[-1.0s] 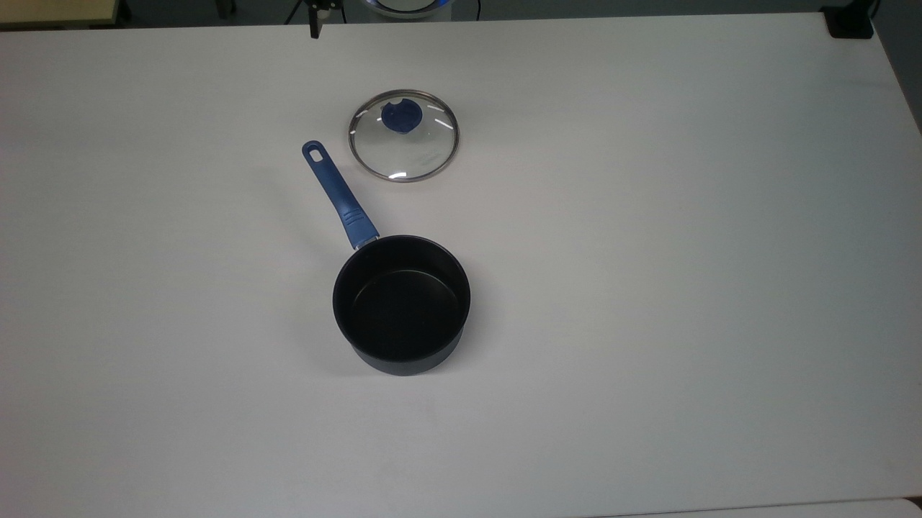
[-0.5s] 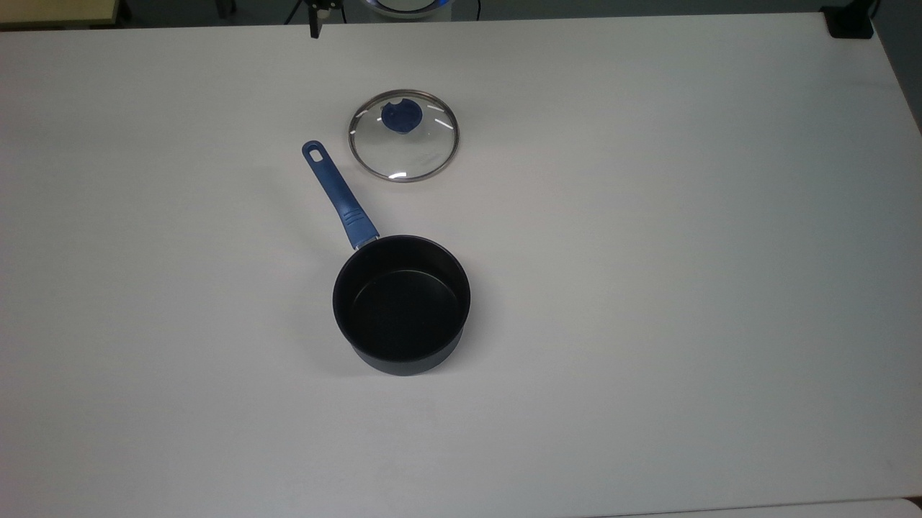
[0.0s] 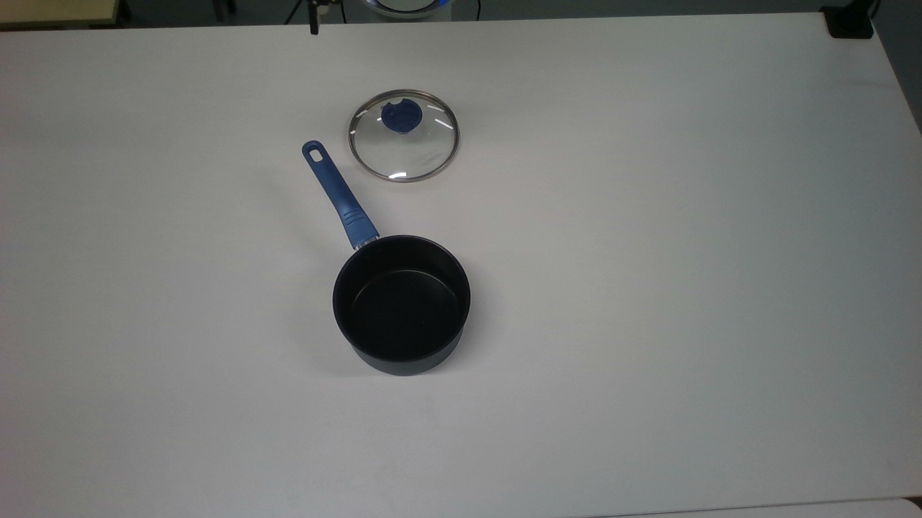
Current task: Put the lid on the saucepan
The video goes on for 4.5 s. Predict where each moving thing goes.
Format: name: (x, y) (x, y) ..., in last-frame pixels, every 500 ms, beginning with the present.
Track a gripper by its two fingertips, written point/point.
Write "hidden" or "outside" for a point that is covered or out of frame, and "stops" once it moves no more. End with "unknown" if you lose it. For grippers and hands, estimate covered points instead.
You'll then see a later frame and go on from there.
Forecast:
glass lid with blue knob: (403, 134) (403, 134) (403, 134) (405, 133) (406, 129) (406, 124) (384, 193) (390, 273) (406, 293) (406, 295)
gripper: (224, 27)/(308, 35) (241, 58)/(311, 36) (358, 92)/(416, 83) (391, 127)/(446, 120) (394, 116)/(434, 111) (385, 106)/(429, 103) (364, 145)/(414, 154) (388, 252)/(429, 276) (400, 259)/(441, 287) (373, 238)/(427, 277)

